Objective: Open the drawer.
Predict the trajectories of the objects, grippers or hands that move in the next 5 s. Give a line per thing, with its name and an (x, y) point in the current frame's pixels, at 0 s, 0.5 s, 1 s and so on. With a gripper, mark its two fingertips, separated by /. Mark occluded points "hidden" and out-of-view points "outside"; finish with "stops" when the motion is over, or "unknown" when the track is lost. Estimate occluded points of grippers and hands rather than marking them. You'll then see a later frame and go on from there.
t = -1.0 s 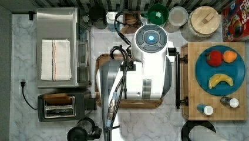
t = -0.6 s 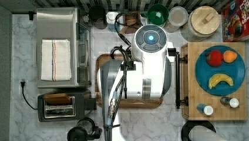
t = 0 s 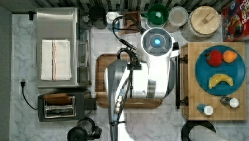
wooden drawer with black handle: (210, 81) (210, 81) (210, 81) (210, 81) (210, 81) (210, 81) (210, 81) (210, 81) (210, 81) (210, 81) (200, 81)
robot gripper: (141, 56)/(156, 54) (157, 67)/(170, 60) (173, 72)/(184, 63) (171, 76)/(182, 67) (173, 80)/(184, 71) (178, 84)/(188, 74) (177, 87)/(188, 78) (174, 88)/(184, 80) (174, 88)/(184, 80) (173, 88)/(184, 81) (162, 88)/(173, 81)

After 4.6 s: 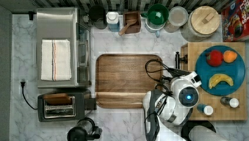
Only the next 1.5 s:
wooden drawer with black handle: (210, 81) (197, 81) (185, 81) (172, 81)
robot gripper: (172, 88)/(183, 81) (160, 88)/(170, 81) (147, 88)/(157, 80) (135, 88)/(143, 80)

